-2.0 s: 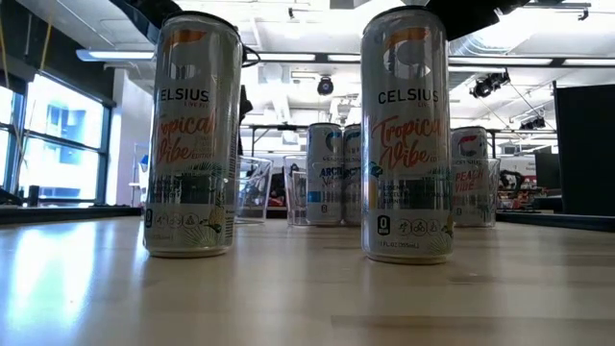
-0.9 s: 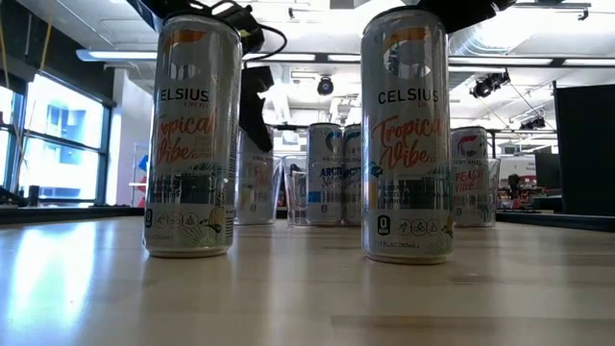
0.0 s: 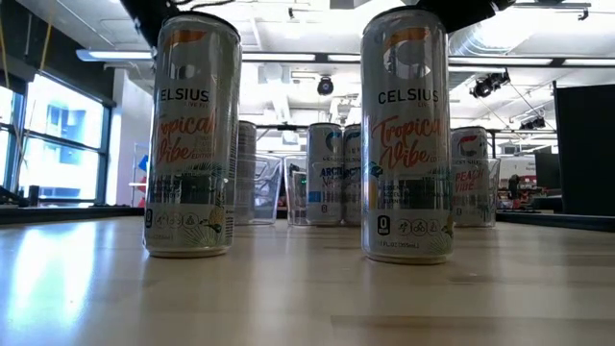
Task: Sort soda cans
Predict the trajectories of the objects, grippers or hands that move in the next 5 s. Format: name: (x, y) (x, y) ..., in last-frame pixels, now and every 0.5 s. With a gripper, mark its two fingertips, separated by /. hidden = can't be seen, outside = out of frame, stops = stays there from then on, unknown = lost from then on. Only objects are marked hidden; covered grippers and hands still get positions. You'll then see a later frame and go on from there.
Celsius Tropical Vibe can: (238, 173) (238, 173) (239, 173) (240, 172) (242, 172) (243, 172) (244, 172) (248, 172) stops
robot's left gripper: (202, 108)/(212, 103) (212, 146)/(213, 147) (232, 165)/(234, 162) (235, 171)/(237, 165) (248, 146)/(251, 138) (250, 143)/(255, 137) (247, 136)/(262, 129) (245, 147)/(264, 139) (246, 148)/(269, 137) (251, 145)/(272, 134) (227, 114)/(243, 114)

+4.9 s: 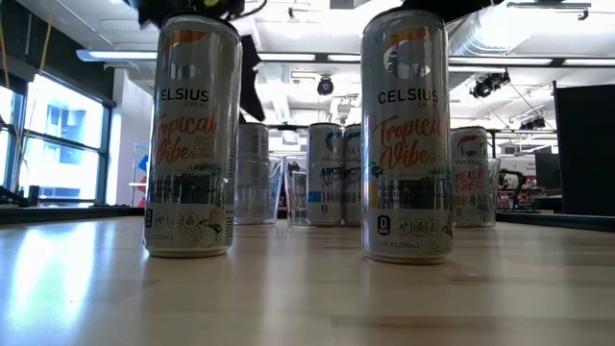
Celsius Tropical Vibe can: (193, 136) (193, 136) (193, 136) (193, 136) (193, 136) (193, 136) (193, 136) (194, 135) (197, 134) (200, 133) (213, 130)
robot's left gripper: (247, 125)/(264, 121) (166, 99)/(183, 99) (118, 174)/(129, 177) (185, 187)/(187, 187) (213, 194)/(213, 194) (189, 161)/(189, 161) (201, 77)/(201, 77) (175, 15)/(173, 11) (154, 90)/(105, 45) (196, 112)/(157, 59) (251, 104)/(231, 48)
robot's right gripper: (380, 43)/(386, 44) (378, 41)/(385, 42) (367, 37)/(373, 37) (363, 38)/(370, 39) (361, 35)/(369, 37) outside outside outside/(448, 4) outside/(444, 4) outside/(442, 2) outside/(442, 1)

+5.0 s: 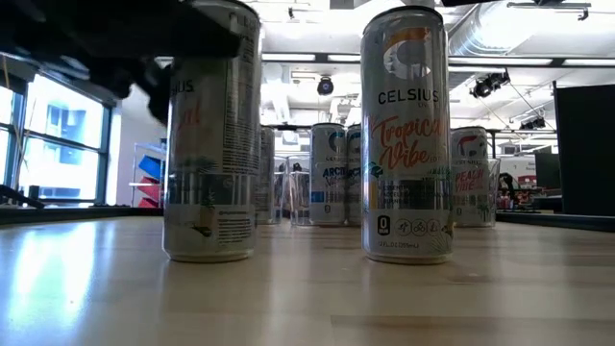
Celsius Tropical Vibe can: (214, 130) (220, 128) (205, 75) (220, 135) (227, 163) (228, 168) (230, 173) stops
Celsius Tropical Vibe can: (406, 136) (406, 136) (406, 136) (406, 136) (406, 136) (406, 136) (406, 136) (406, 136) (406, 136) (399, 137) (384, 140)
robot's left gripper: (257, 101)/(237, 46) (277, 74)/(267, 26) (220, 42)/(238, 34) (231, 102)/(246, 96) (240, 132)/(255, 127) (240, 135)/(259, 128) (237, 116)/(252, 108) (242, 64)/(248, 53) (270, 20)/outside (321, 74)/(317, 33) (346, 73)/(352, 23)
robot's right gripper: outside/(442, 1) outside/(442, 0) outside/(442, 0) outside outside outside outside outside outside/(449, 3) (429, 66)/(422, 98) (383, 50)/(382, 87)

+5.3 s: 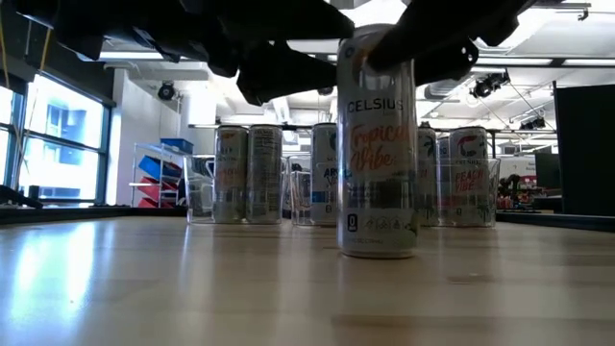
Celsius Tropical Vibe can: (377, 141) (306, 145) (255, 149) (273, 151) (278, 140) (281, 134) (281, 150) (289, 152) (298, 141) (291, 76) (278, 45)
robot's left gripper: (346, 72)/(353, 25) (249, 54)/(246, 24) (229, 73)/(228, 46) (234, 78)/(241, 57) (238, 75)/(246, 52) (238, 74)/(247, 51) (238, 75)/(246, 52) (256, 96)/(268, 80) (302, 108)/(319, 85) (317, 99)/(330, 79) outside
robot's right gripper: (367, 72)/(371, 94) (272, 78)/(287, 101) (254, 81)/(269, 103) (263, 90)/(281, 106) (263, 72)/(281, 92) (271, 62)/(289, 82) (263, 60)/(282, 82) outside outside outside outside

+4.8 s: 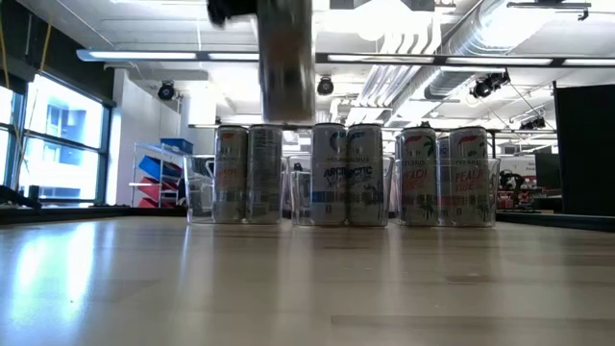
Celsius Tropical Vibe can: (286, 37) (268, 67) (276, 158) (272, 176) stops
robot's left gripper: (297, 10)/outside (269, 43)/(279, 36) (282, 126)/(291, 120) (279, 150)/(287, 145) (278, 155)/(288, 147) (278, 152)/(287, 142) (273, 154)/(285, 142) (274, 153)/(286, 139) (281, 99)/(288, 83) (292, 24)/outside (296, 80)/(304, 63)

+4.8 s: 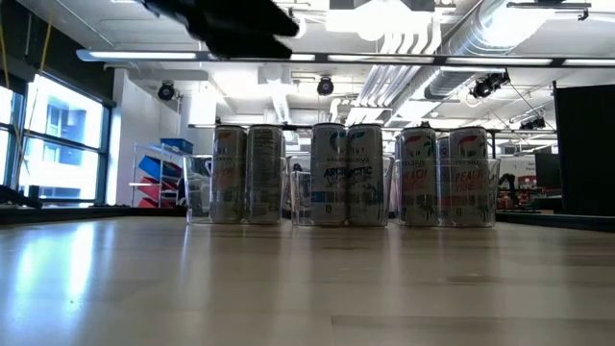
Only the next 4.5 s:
Celsius Tropical Vibe can: hidden hidden hidden hidden hidden hidden (527, 104) (351, 122) (355, 144) (342, 151)
robot's left gripper: (292, 51)/(298, 30) (304, 86)/(314, 71) (307, 80)/(318, 63) (308, 78)/(320, 60) (307, 79)/(320, 60) (307, 79)/(320, 59) (266, 84)/(274, 63) (212, 106)/(216, 79) (268, 78)/(273, 46) (278, 78)/(283, 46)
robot's right gripper: outside outside outside outside outside outside (559, 11)/(537, 51) (367, 63)/(369, 86) (371, 91)/(370, 109) (356, 78)/(356, 106)

